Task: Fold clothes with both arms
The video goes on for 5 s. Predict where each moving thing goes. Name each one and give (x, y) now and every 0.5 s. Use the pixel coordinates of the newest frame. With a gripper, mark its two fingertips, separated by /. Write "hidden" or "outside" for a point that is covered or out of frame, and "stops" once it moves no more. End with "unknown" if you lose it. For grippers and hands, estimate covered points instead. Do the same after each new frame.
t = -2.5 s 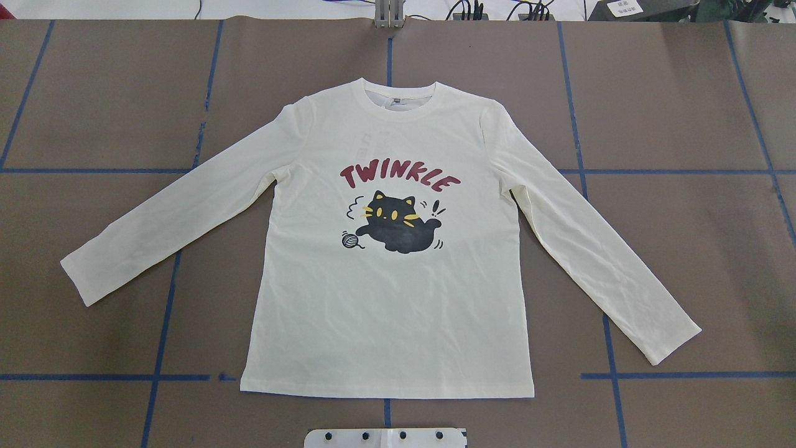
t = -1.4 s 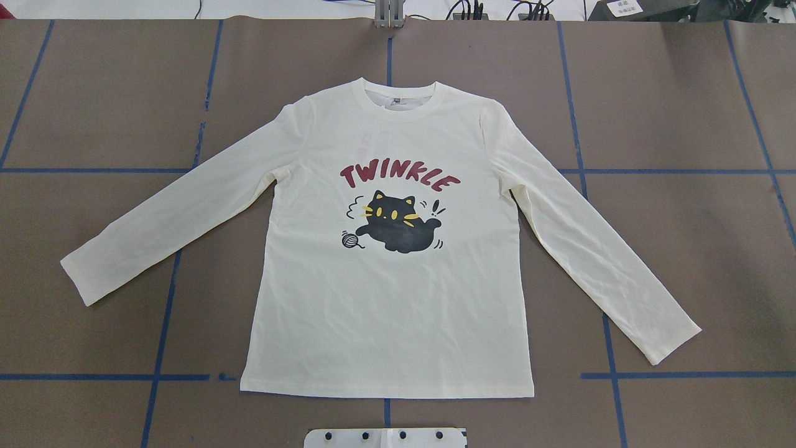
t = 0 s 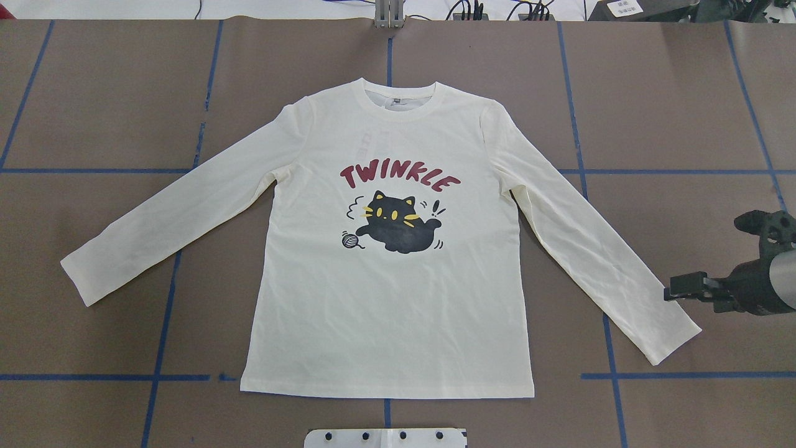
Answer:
robot's right gripper: (667, 292)/(713, 303) (654, 320)/(704, 329) (649, 319)/(699, 327) (653, 326)/(703, 335) (653, 338)/(703, 345) (654, 339)/(702, 346) (660, 341)/(687, 345) (669, 341)/(670, 341) (639, 313)/(640, 313) (559, 228)/(559, 228) (501, 146)/(501, 147)

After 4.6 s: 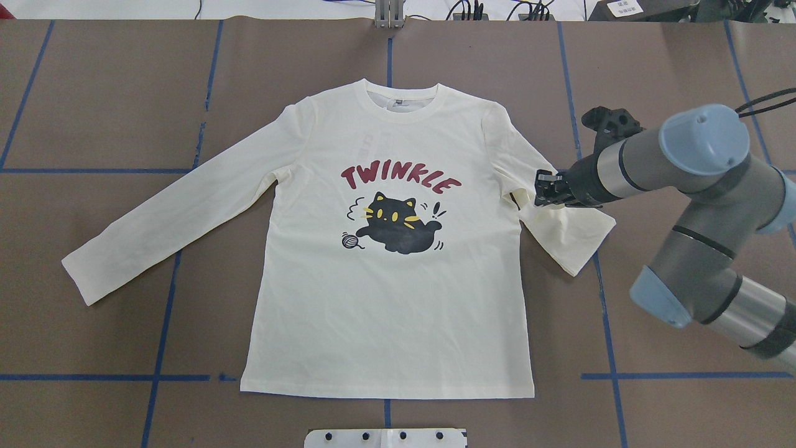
robot's left gripper: outside outside outside outside outside outside outside outside (22, 165)/(69, 157) (75, 231)/(120, 213) (55, 265)/(102, 246)
robot's right gripper: (538, 201)/(539, 201) (483, 128)/(483, 129) (391, 64)/(392, 64) (321, 65)/(321, 66) (287, 88)/(288, 88) (278, 106)/(280, 106) (248, 95)/(284, 109) (290, 96)/(335, 117) (440, 118)/(485, 128) (552, 143)/(601, 141) (578, 154)/(626, 151)

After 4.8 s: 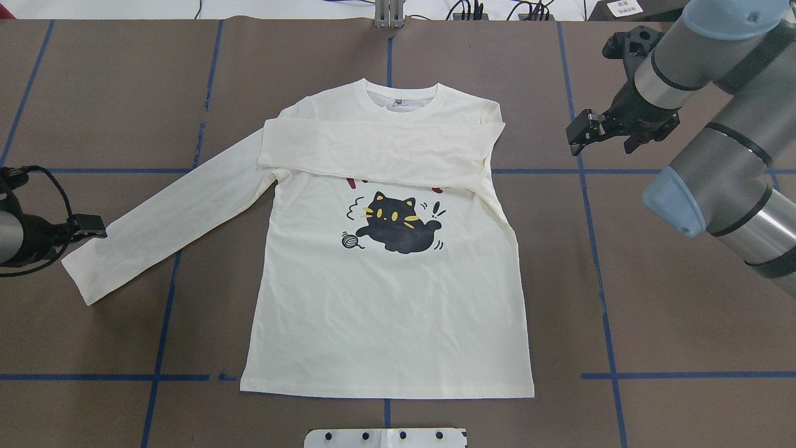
white long-sleeve shirt with cat print: (362, 244) (362, 244) (362, 244) (362, 244) (362, 244) (362, 244) (363, 244) (364, 244) (367, 244) (373, 243) (379, 242)
robot's left gripper: (58, 251)/(104, 232) (57, 274)/(103, 255) (55, 277)/(101, 259) (58, 276)/(99, 260) (69, 273)/(93, 263) (72, 272)/(89, 265) (76, 271)/(87, 267) (85, 268)/(86, 268) (105, 271)/(105, 270) (158, 225)/(158, 224) (230, 121)/(231, 121)
robot's right gripper: (573, 151)/(622, 149) (578, 154)/(627, 152) (578, 155)/(627, 153) (574, 153)/(623, 151) (574, 153)/(623, 150) (573, 152)/(622, 150) (573, 152)/(622, 149) (574, 150)/(623, 148) (576, 149)/(625, 147) (582, 146)/(631, 146) (629, 161)/(681, 161)

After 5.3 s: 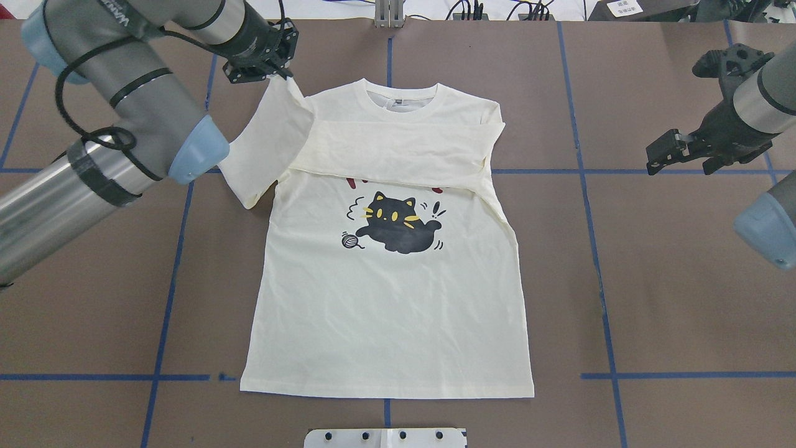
robot's left gripper: (290, 73)/(291, 72) (386, 47)/(387, 47) (418, 77)/(419, 76) (451, 101)/(455, 97) (442, 123)/(478, 97) (387, 143)/(429, 120) (274, 180)/(322, 168) (232, 194)/(281, 186) stops
robot's right gripper: (650, 170)/(702, 169) (654, 173)/(706, 172) (653, 172)/(705, 172) (653, 172)/(704, 172) (650, 171)/(702, 171) (612, 181)/(661, 183) (544, 249)/(591, 257) (503, 335)/(550, 345) (498, 364)/(544, 374) (508, 371)/(540, 377) (519, 377)/(527, 378)

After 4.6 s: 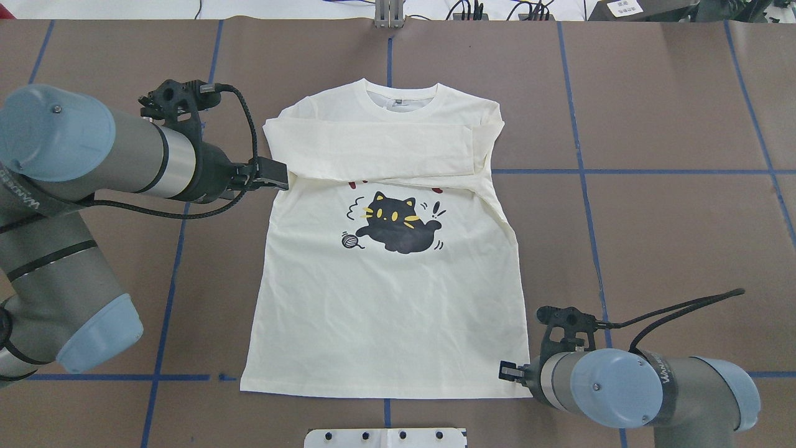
robot's left gripper: (235, 192)/(285, 184) (234, 193)/(283, 185) (228, 233)/(276, 219) (242, 335)/(286, 315) (235, 389)/(278, 368) (229, 393)/(269, 374) (225, 397)/(265, 377) (226, 396)/(266, 377) (230, 394)/(264, 379) (238, 391)/(258, 381) (253, 386)/(256, 385)
robot's right gripper: (512, 373)/(536, 377) (522, 378)/(523, 378) (518, 377)/(519, 377) (519, 375)/(520, 375) (516, 372)/(517, 373) (516, 371)/(516, 372) (517, 371)/(518, 372) (518, 370)/(519, 371) (520, 367)/(521, 368) stops

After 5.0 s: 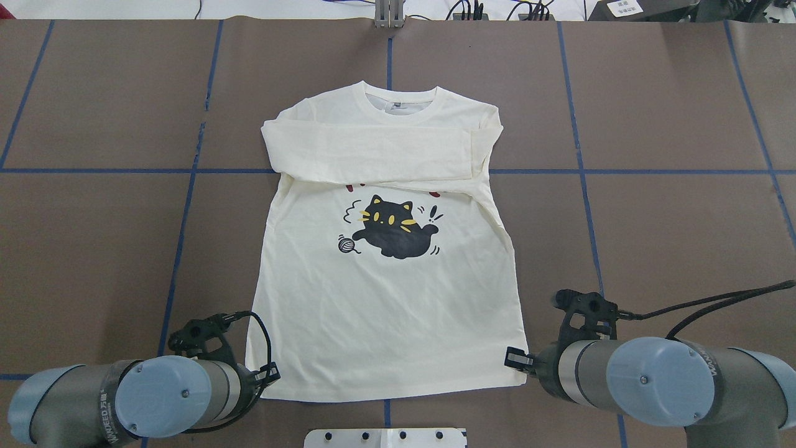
white long-sleeve shirt with cat print: (386, 248) (390, 259) (393, 271) (396, 300) (398, 303) (397, 278) (397, 252) (393, 238) (391, 232) stops
robot's left gripper: (255, 386)/(258, 385) (263, 384)/(265, 383) (253, 410)/(257, 408) outside outside (251, 346)/(254, 345) (257, 266)/(260, 265) (245, 205)/(248, 203) (261, 184)/(263, 183) (264, 181)/(266, 180) (266, 180)/(269, 179)
robot's right gripper: (522, 364)/(523, 364) (522, 369)/(523, 369) (543, 406)/(544, 406) outside (558, 413)/(559, 413) (550, 318)/(551, 318) (540, 237)/(541, 238) (518, 189)/(519, 189) (502, 155)/(503, 155) stops

